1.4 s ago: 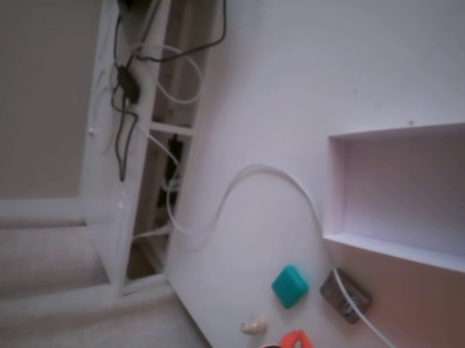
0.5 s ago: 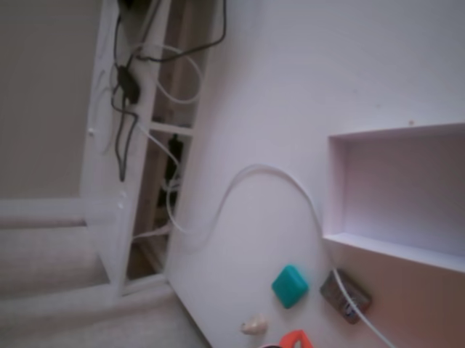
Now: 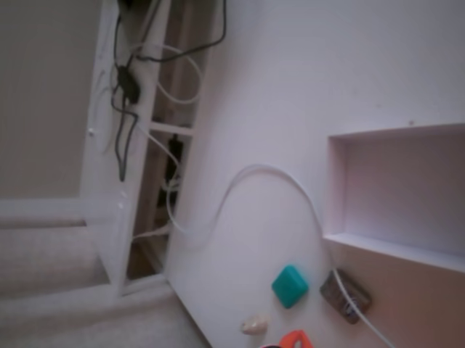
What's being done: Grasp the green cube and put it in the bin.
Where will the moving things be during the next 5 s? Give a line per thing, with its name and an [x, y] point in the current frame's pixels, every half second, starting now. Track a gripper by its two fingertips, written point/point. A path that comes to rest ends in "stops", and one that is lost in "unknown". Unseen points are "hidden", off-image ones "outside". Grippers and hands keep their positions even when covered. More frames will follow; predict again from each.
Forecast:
green cube: [290, 286] [290, 286] [290, 286] [290, 286] [290, 286] [290, 286] [290, 285] [291, 286] [293, 286] [219, 259] [252, 235]
orange gripper: [298, 331]/[302, 331] outside outside outside [265, 259]/[298, 297] [267, 262]/[300, 298] [271, 266]/[303, 298] [278, 274]/[306, 299] [282, 278]/[306, 299] [203, 252]/[237, 265] [176, 242]/[218, 253]

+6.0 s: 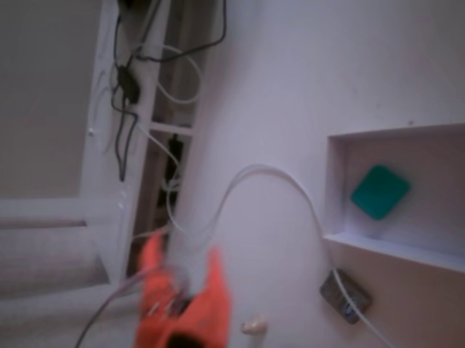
orange gripper: [158, 233]/[216, 247] [217, 279]/[252, 287] [276, 326]/[289, 328] [290, 335]/[297, 336] [293, 336]/[298, 337] stops

